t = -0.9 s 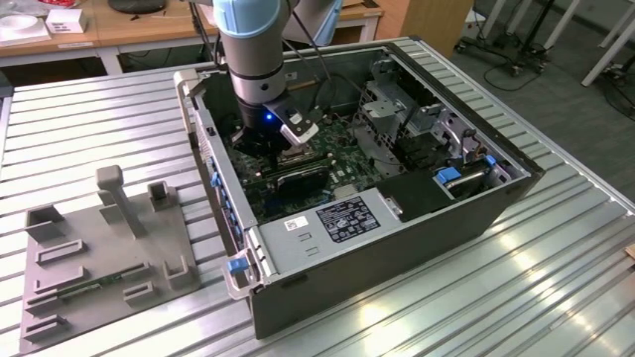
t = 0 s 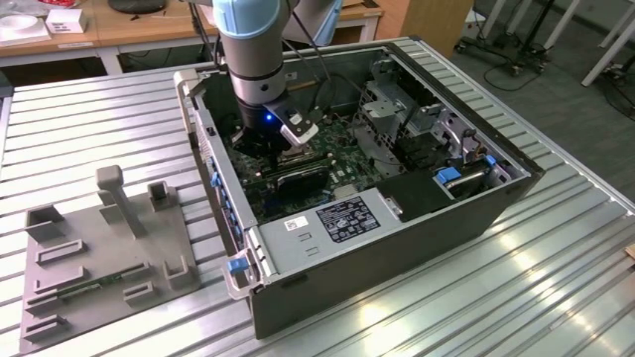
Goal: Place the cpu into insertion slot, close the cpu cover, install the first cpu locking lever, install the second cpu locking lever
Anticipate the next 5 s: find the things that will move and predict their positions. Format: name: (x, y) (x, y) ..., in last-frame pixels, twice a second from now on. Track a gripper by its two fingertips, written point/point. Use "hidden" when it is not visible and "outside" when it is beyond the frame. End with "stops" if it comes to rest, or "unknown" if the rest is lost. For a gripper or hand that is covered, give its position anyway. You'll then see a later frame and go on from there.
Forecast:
gripper: (275, 167)/(275, 167) (275, 166)/(275, 166) (275, 163)/(275, 163) (275, 160)/(275, 160) (278, 159)/(277, 159) (284, 157)/(283, 158) (287, 155)/(287, 155) stops

